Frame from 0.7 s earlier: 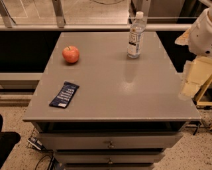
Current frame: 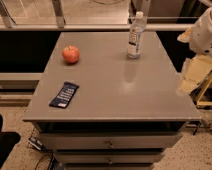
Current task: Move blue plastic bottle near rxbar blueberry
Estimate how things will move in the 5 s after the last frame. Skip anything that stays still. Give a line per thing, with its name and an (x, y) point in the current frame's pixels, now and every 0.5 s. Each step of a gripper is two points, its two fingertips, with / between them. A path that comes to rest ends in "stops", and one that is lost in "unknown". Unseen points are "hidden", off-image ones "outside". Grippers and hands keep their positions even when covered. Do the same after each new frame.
robot gripper: (179, 94)/(178, 39) (168, 83)/(176, 34) (157, 72)/(175, 29) (148, 61)/(173, 25) (141, 50)/(171, 22) (139, 45)/(165, 21) (135, 40)/(158, 18) (130, 34)/(145, 18) (128, 31)/(139, 19) (128, 28)/(136, 21) (127, 28)/(135, 21)

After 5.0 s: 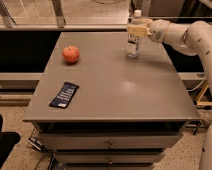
clear plastic bottle with white cap: (135, 35) (137, 30) (139, 28) (137, 31) (127, 43) (117, 53) (106, 61) (95, 69) (90, 72) (88, 72) (86, 73)
robot gripper: (127, 28)/(135, 21) (129, 22)/(138, 15) (130, 20)/(141, 11) (128, 23)/(139, 13) (117, 36)/(128, 24) (106, 47)/(116, 34) (95, 56)/(103, 42) (84, 65)/(90, 50) (78, 69)/(83, 53) (76, 70)/(80, 54) (74, 71)/(79, 55)

